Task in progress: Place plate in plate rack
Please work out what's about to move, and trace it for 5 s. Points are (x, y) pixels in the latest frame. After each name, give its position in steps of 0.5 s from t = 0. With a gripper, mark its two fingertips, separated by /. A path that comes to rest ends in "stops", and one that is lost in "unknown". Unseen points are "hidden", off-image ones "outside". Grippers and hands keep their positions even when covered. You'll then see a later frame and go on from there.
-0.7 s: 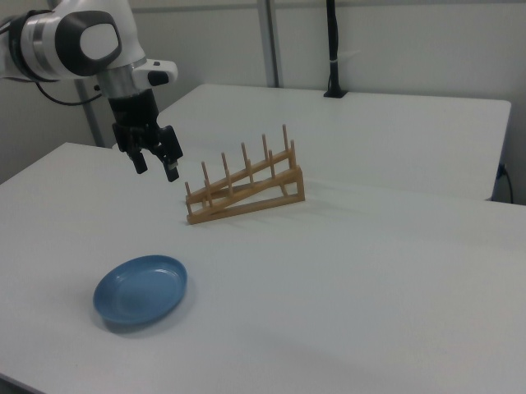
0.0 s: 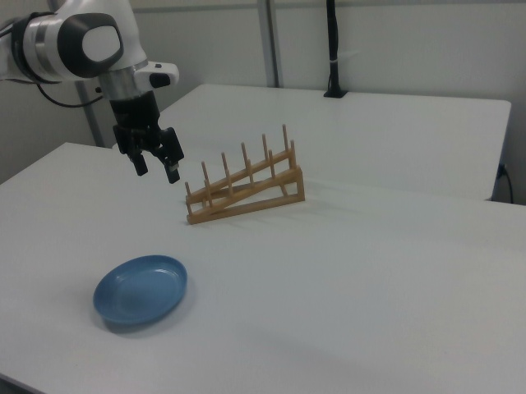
blue plate: (141, 290) (141, 290) (141, 290) (139, 291) (139, 287) (159, 246) (179, 199) (200, 145) (219, 100) (223, 112) (227, 123)
gripper: (173, 180)/(144, 173) (184, 196)/(145, 196) (197, 246)/(158, 249) (193, 282)/(172, 284) (183, 288)/(179, 288) (196, 245)/(194, 245) (206, 184)/(204, 184) (204, 133)/(202, 133) (231, 100)/(230, 100) (240, 120)/(239, 120) (242, 132)/(241, 132)

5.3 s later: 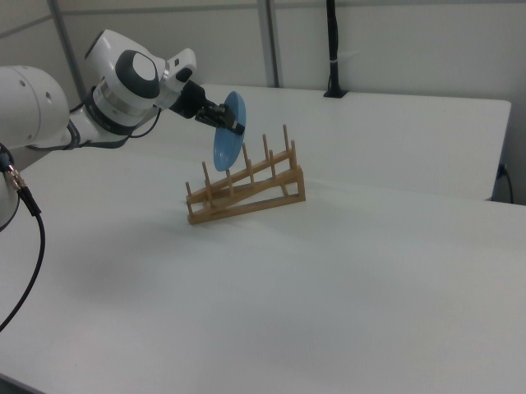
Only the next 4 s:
blue plate: (229, 131) (234, 130) (240, 129) (241, 141) (241, 154) stops
gripper: (241, 131)/(240, 131) (244, 121)/(243, 122) (247, 122)/(246, 122) (251, 135)/(247, 136) (247, 132)/(228, 136) (215, 140)/(193, 136) (179, 159)/(149, 156) (175, 179)/(141, 174) (178, 179)/(144, 173)

